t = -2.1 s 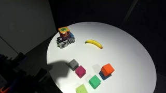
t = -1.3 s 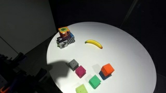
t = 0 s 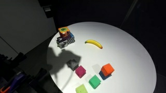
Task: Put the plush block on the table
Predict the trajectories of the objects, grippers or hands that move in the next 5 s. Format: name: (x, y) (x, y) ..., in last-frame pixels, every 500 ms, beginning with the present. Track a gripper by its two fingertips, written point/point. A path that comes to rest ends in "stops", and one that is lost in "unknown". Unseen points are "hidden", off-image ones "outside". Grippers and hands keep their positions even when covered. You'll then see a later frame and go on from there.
gripper: (50, 18)/(46, 8) (56, 20)/(54, 13) (55, 20)/(53, 15) (55, 20)/(53, 15) (60, 21)/(56, 16) (62, 26)/(56, 21) (62, 31)/(57, 26) (64, 31)/(59, 27) (65, 32)/(60, 28) (65, 33)/(61, 29) (64, 32)/(60, 28)

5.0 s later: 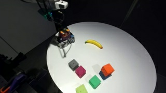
orange and purple plush block with a 6: (65, 33) (65, 33) (65, 33) (65, 34) (69, 36) (74, 37) (78, 39) (81, 41) (85, 44) (86, 46) (86, 49)
gripper: (64, 32)/(60, 28) (65, 32)/(60, 29) (65, 33)/(60, 30) (64, 34)/(62, 31) (66, 33)/(64, 31) (71, 35)/(70, 33) (76, 38)/(75, 36) (80, 40)/(79, 38) (85, 42)/(83, 41) (86, 44)/(84, 43) (87, 46)/(83, 45)

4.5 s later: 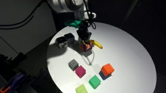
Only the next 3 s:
orange and purple plush block with a 6: (86, 46) (86, 48) (85, 50) (84, 50) (83, 50) stops
gripper: (86, 44)/(84, 43) (87, 46)/(84, 45) (90, 45)/(82, 42) (90, 40)/(82, 38) (85, 33)/(77, 31) (76, 27)/(69, 25) (68, 22)/(61, 19)

